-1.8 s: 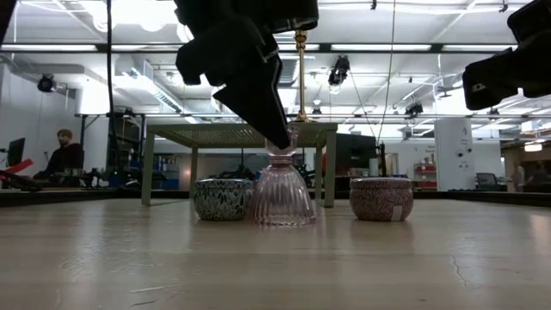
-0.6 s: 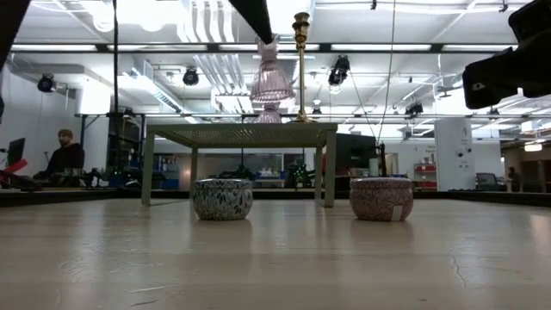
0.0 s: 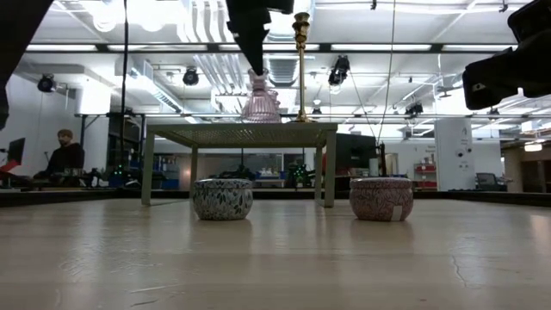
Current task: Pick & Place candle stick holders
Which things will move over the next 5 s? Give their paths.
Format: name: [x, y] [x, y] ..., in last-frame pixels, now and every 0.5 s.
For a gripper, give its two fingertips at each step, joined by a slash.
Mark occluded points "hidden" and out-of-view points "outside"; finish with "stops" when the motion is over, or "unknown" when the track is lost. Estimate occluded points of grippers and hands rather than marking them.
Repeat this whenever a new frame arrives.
robot's left gripper: [261, 73]/[262, 73] [267, 81]/[267, 81] [266, 85]/[266, 86] [266, 83]/[266, 84] [265, 79]/[265, 80] [260, 57]/[263, 56] [245, 64]/[247, 60] [236, 140]/[237, 145] [235, 177]/[237, 181] [232, 178]/[233, 184] [226, 192]/[229, 195]

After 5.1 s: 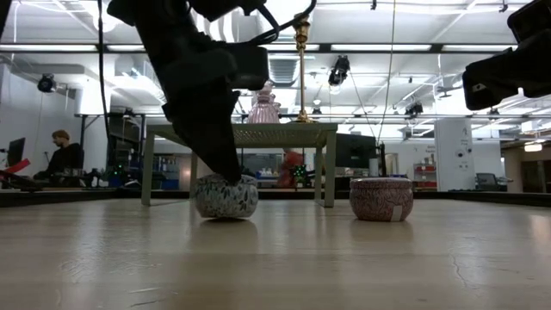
blue-green speckled candle tin: [226, 196] [228, 198] [229, 201] [230, 201] [236, 199] [229, 153] [217, 95] [217, 104] [220, 121] [222, 127] [222, 127]
robot's left gripper: [226, 193]/[230, 195] [236, 182]/[246, 179] [230, 186]/[243, 183] [226, 203]/[236, 205] [233, 204]/[243, 206] [226, 164]/[232, 160] [210, 92]/[225, 81] [213, 104]/[229, 99] [215, 131]/[233, 127] [213, 132]/[233, 129] [212, 114]/[233, 108]

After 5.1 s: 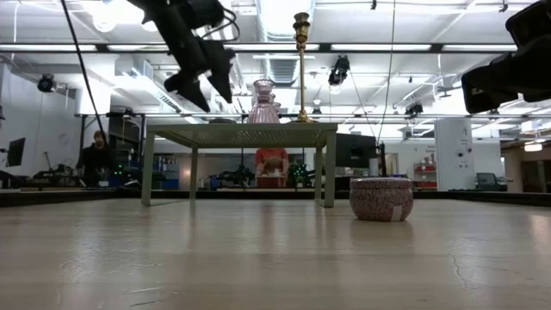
red patterned candle tin: [381, 199] [381, 199] [381, 199] [381, 199] [381, 199] [381, 199] [381, 199] [381, 199] [382, 199] [368, 160] [268, 99]
robot's left gripper: [211, 108]/[232, 101] [228, 78]/[240, 63] [258, 45]/[263, 28] [319, 65]/[327, 44] [368, 137]/[397, 121] [368, 171]/[399, 169] [369, 180]/[401, 178] [375, 193]/[404, 195] [379, 193]/[406, 192] [370, 157]/[392, 147] [285, 98]/[290, 72]
robot's right gripper: [467, 79]/[467, 79] [465, 64]/[465, 64] [464, 56]/[464, 56] [463, 54]/[463, 54] [464, 60]/[464, 60] [464, 67]/[464, 67] [460, 70]/[460, 70] stops

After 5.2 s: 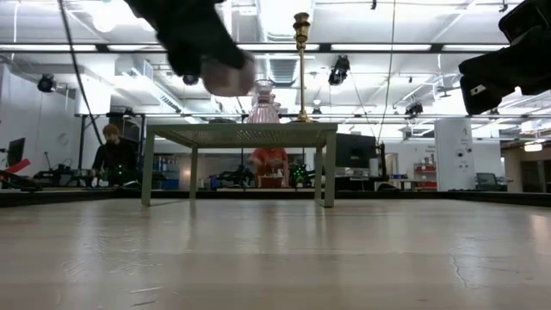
red patterned candle tin: [228, 74] [208, 80] [209, 108] [215, 119] [218, 121] [222, 121] [230, 119] [233, 118] [232, 119] [230, 120] [227, 122]
robot's left gripper: [242, 82]/[248, 62] [209, 82]/[226, 71] [206, 109]/[226, 105] [214, 120]/[235, 116] [214, 122]/[235, 118] [217, 120]/[240, 114] [220, 108]/[242, 94] [210, 75]/[225, 63] [242, 100]/[248, 97] [238, 108]/[243, 106] [223, 114]/[229, 113]

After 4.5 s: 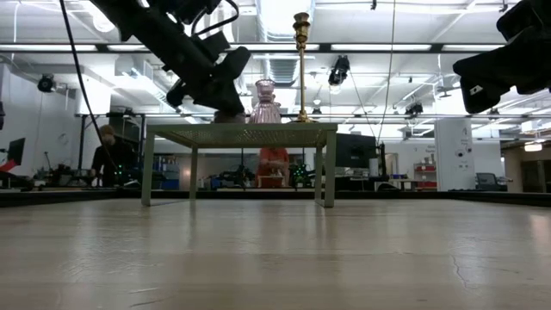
robot's left gripper: [238, 108]/[243, 106] [223, 114]/[229, 113] [227, 107]/[233, 106] [244, 75]/[249, 72] [207, 33]/[207, 27] [157, 65]/[156, 60] [131, 49]/[128, 44] [122, 53]/[118, 49] stops
robot's right gripper: [454, 69]/[454, 70] [454, 71]/[454, 71] [455, 72]/[455, 72] [455, 72]/[455, 72] [463, 65]/[463, 65] [458, 32]/[458, 32] [501, 60]/[481, 78] outside outside outside outside

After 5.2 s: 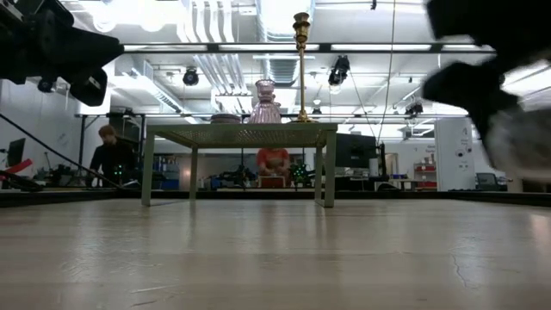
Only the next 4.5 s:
white and purple patterned candle tin: [530, 144] [329, 86] [249, 136] [219, 181] [209, 199] stops
robot's left gripper: [122, 56]/[118, 52] [122, 56]/[118, 51] [122, 59]/[118, 55] [122, 60]/[118, 55] [122, 60]/[118, 56] [122, 60]/[118, 55] [122, 60]/[118, 56] [122, 60]/[118, 55] [129, 59]/[126, 55] [133, 45]/[131, 40]
robot's right gripper: outside/[509, 173] [343, 92]/[318, 108] [244, 142]/[240, 146] [212, 191]/[212, 189] [208, 192]/[207, 189] [257, 115]/[250, 129] [296, 114]/[291, 117] [327, 71]/[327, 71] [383, 54]/[383, 54] [414, 57]/[414, 57]

